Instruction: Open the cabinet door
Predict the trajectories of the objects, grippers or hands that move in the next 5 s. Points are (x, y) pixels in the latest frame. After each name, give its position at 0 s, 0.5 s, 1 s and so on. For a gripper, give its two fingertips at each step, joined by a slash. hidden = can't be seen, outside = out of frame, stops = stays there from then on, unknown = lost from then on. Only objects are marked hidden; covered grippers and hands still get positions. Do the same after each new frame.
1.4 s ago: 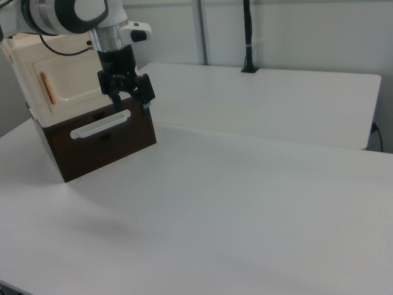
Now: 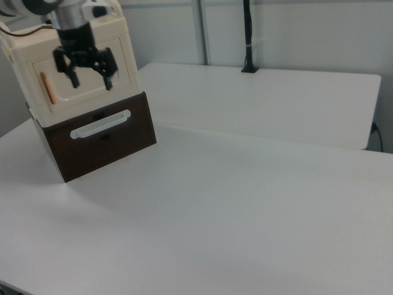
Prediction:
cream cabinet door with orange handle: (84, 74) (84, 74) (84, 74) (84, 74) (84, 74) (84, 74) (84, 74) (84, 75) (89, 77) (108, 80) (128, 78)
gripper: (109, 89)/(79, 87) (71, 77)/(39, 81) (64, 79)/(35, 85) (57, 82)/(44, 86) (47, 86)/(46, 86) (54, 84)/(42, 88) (52, 82)/(45, 84) (50, 83)/(45, 85) (57, 88)/(52, 89) (118, 95)/(93, 97) (134, 78)/(102, 79)

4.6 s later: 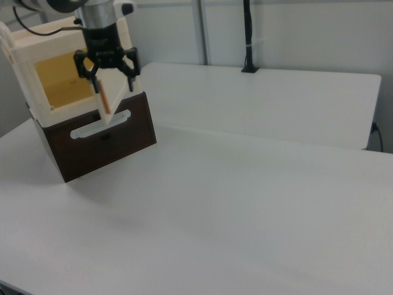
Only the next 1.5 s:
cream cabinet door with orange handle: (113, 81) (132, 77) (141, 74) (145, 73)
gripper: (129, 92)/(99, 93) (131, 78)/(100, 78) (131, 80)/(99, 79) (150, 108)/(123, 105)

